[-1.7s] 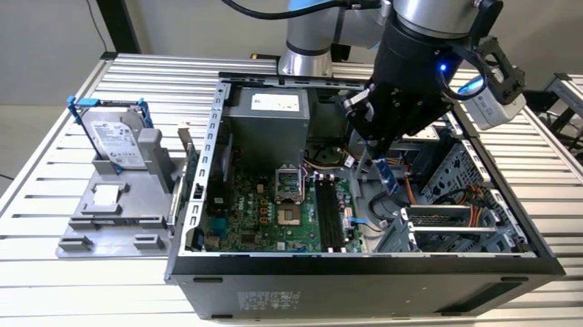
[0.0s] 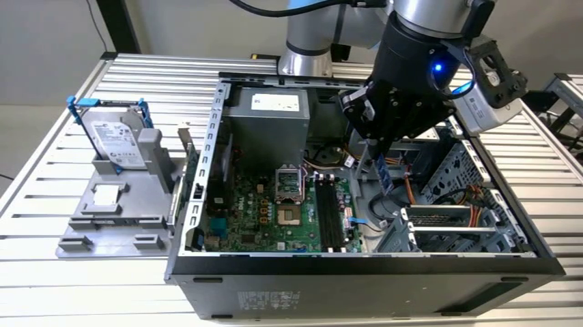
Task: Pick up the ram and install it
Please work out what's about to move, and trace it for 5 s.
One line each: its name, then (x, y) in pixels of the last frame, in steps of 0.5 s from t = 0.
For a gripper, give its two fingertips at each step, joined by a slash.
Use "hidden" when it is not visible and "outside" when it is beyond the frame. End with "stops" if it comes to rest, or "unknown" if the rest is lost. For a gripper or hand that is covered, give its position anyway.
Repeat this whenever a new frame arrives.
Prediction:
RAM stick: (376, 155) (376, 156) (375, 158) (374, 159) (374, 160) (373, 163) (373, 166) (372, 169) (370, 173) (369, 173) (366, 176)
gripper: (376, 155)/(376, 155) (375, 155)/(375, 155) (374, 156)/(374, 156) (373, 157)/(373, 157) (373, 157)/(373, 157) (372, 158)/(372, 158) (371, 161)/(371, 161) (369, 165)/(369, 165) (368, 169)/(368, 169) (368, 169)/(368, 169) (365, 172)/(365, 172)

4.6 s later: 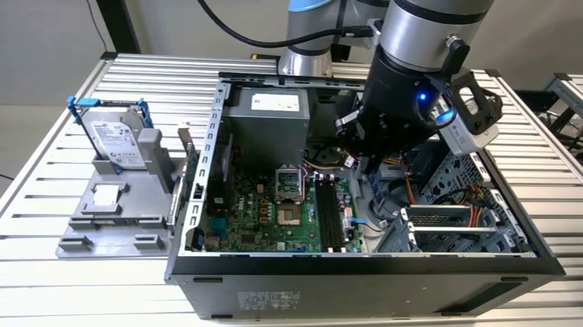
RAM stick: (369, 174) (365, 177) (363, 180) (360, 181) (358, 183) (356, 185) (354, 186) (354, 188) (353, 190) stops
gripper: (368, 169)/(368, 169) (364, 173)/(364, 173) (360, 176)/(360, 176) (358, 180)/(358, 180) (357, 182)/(357, 182) (356, 183)/(356, 183) (356, 183)/(356, 183) (355, 186)/(355, 186) stops

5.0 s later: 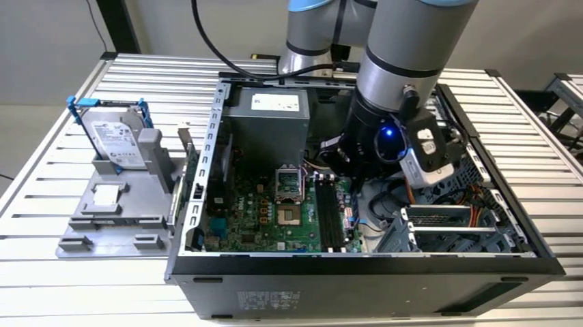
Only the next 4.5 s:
RAM stick: (353, 193) (352, 195) (351, 197) (350, 197) (349, 197) (348, 197) (345, 197) (343, 199) (342, 201) (340, 204)
gripper: (353, 189)/(353, 189) (352, 191)/(352, 191) (351, 192)/(351, 192) (351, 192)/(351, 192) (350, 193)/(350, 193) (348, 193)/(348, 193) (345, 193)/(345, 193) (343, 193)/(343, 193) (341, 196)/(341, 196) (340, 198)/(340, 198)

